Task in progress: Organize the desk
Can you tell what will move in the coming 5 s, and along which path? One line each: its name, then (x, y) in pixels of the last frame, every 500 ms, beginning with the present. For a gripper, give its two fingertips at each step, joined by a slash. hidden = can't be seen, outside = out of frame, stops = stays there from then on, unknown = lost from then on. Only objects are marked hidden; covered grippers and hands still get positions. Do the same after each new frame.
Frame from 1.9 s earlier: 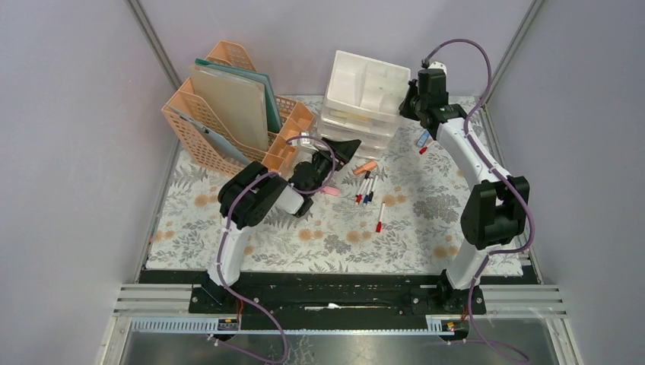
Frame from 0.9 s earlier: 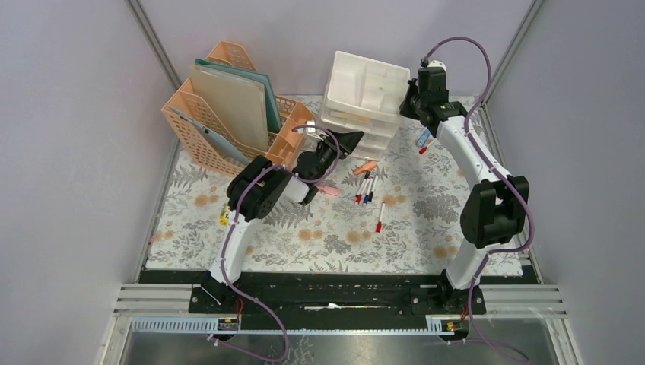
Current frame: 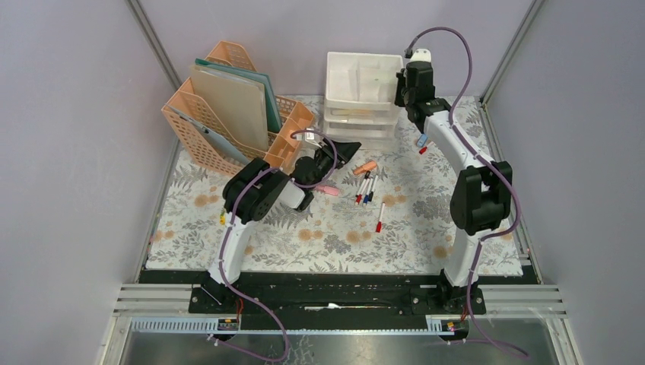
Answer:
pink highlighter: (328, 190) (328, 190) (328, 190) (328, 190) (328, 190) (328, 189) (330, 189) (326, 192) (317, 197) (316, 181) (328, 146)
robot's left gripper: (356, 145)/(360, 142) (350, 152)/(355, 146) (331, 157)/(344, 156) (295, 165)/(320, 166) (298, 178)/(323, 180) (313, 189)/(339, 184) (317, 191)/(335, 181) (315, 191)/(329, 185) (314, 191)/(317, 190) (313, 182)/(317, 181) (329, 134)/(333, 134)
robot's right gripper: (403, 92)/(404, 92) (399, 89)/(413, 88) (399, 80)/(427, 76) (385, 141)/(407, 123) (393, 172)/(407, 158) stops

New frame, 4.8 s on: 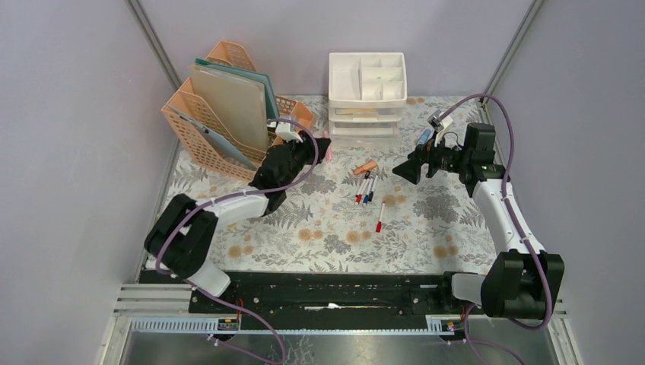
pink highlighter: (328, 146) hidden hidden hidden (345, 131) stops
robot's left gripper: (325, 139)/(329, 139) (340, 119)/(344, 120) (341, 110)/(344, 110) (336, 112)/(346, 112) (331, 109)/(348, 110) (320, 109)/(343, 116) (280, 123)/(306, 129) (275, 143)/(302, 149) stops
robot's right gripper: (394, 169)/(408, 156) (394, 169)/(409, 155) (395, 168)/(409, 155) (396, 168)/(410, 155) (396, 168)/(411, 155) (400, 166)/(415, 153) (405, 160)/(425, 154) (421, 131)/(445, 135) (422, 126)/(439, 130) (419, 135)/(431, 137) (420, 135)/(432, 137)

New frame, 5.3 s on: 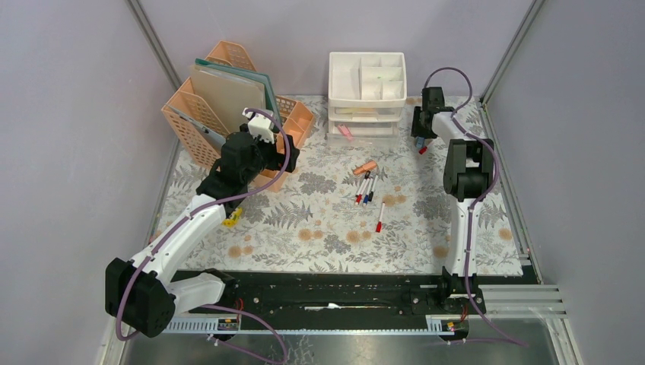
blue highlighter: (420, 139) (417, 142) (413, 143) (409, 138) (392, 126) hidden hidden hidden (380, 133) stops
robot's left gripper: (271, 143)/(298, 150) (271, 143)/(298, 150) (268, 142)/(296, 148) (267, 141)/(295, 148) (266, 141)/(295, 148) (266, 140)/(294, 147) (265, 140)/(294, 147) (265, 140)/(294, 147) (279, 145)/(305, 155) (311, 161)/(329, 171) (333, 165)/(351, 177)
robot's right gripper: (415, 136)/(425, 137) (413, 141)/(419, 142) (409, 141)/(416, 142) (409, 142)/(415, 141) (383, 127)/(386, 120) (370, 129)/(371, 121) (372, 134)/(375, 117) (365, 143)/(372, 120) (368, 179)/(376, 155) (391, 180)/(401, 161) (396, 178)/(405, 160)

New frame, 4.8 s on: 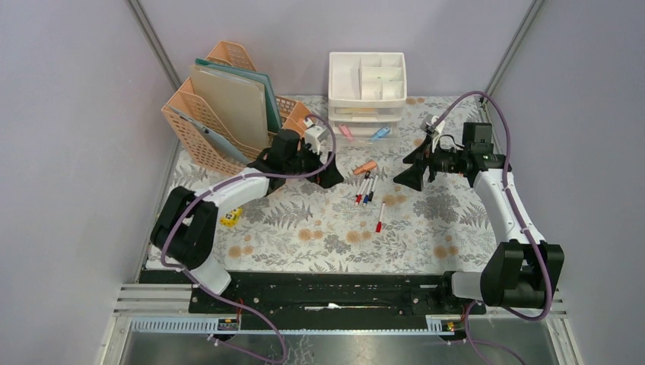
robot's left gripper: (326, 167)/(343, 178) (342, 166)/(356, 178) (350, 165)/(359, 176) (356, 166)/(362, 175) (364, 172)/(366, 176) (358, 173)/(360, 178) (356, 154)/(359, 158) (355, 134)/(357, 139) (358, 128)/(359, 133) (352, 119)/(357, 134) (349, 108)/(368, 132)

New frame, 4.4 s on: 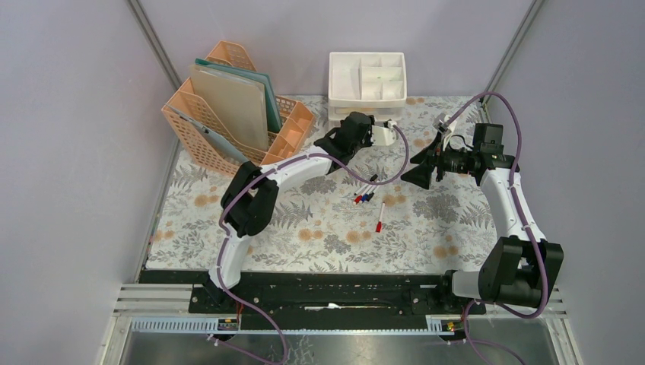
robot's left gripper: (353, 121)/(356, 133) (350, 109)/(367, 134) (331, 124)/(355, 137) (327, 152)/(347, 150) (343, 169)/(352, 167) (347, 143)/(347, 143) (349, 131)/(350, 130) (345, 133)/(350, 130) (309, 128)/(329, 129) (262, 153)/(284, 155) (259, 176)/(278, 179)
robot's right gripper: (402, 176)/(410, 160) (402, 176)/(410, 160) (402, 176)/(410, 161) (401, 176)/(410, 161) (401, 176)/(410, 162) (401, 176)/(410, 162) (401, 176)/(410, 162) (401, 176)/(410, 162) (407, 167)/(421, 147) (404, 98)/(425, 83) (392, 84)/(418, 82)

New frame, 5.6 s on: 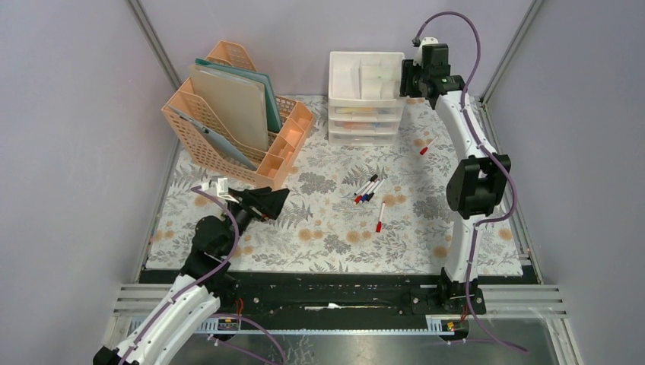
pink highlighter: (351, 125) (352, 127) (349, 124) (343, 125) (339, 123) (338, 124) hidden hidden hidden hidden hidden
blue highlighter: (381, 125) (381, 126) (378, 127) (372, 132) (369, 133) (367, 134) (371, 132) (377, 132) stops
orange highlighter: (360, 127) (361, 128) (358, 126) (352, 128) (348, 127) (346, 128) hidden hidden hidden hidden hidden
robot's left gripper: (271, 187)/(288, 188) (277, 187)/(292, 188) (295, 188)/(305, 186) (325, 169)/(336, 166) (340, 156)/(352, 151) (345, 148)/(356, 142) (345, 142)/(355, 136) (346, 140)/(355, 135) (345, 139)/(353, 134) (344, 143)/(351, 137) (342, 145)/(348, 139)
robot's right gripper: (401, 90)/(415, 89) (403, 90)/(406, 90) (401, 93)/(404, 94) (401, 100)/(404, 101) (399, 101)/(402, 102) (396, 102)/(399, 103) (396, 102)/(399, 103) (400, 101)/(403, 102) (408, 93)/(411, 94) (404, 95)/(407, 96) (402, 90)/(405, 91)

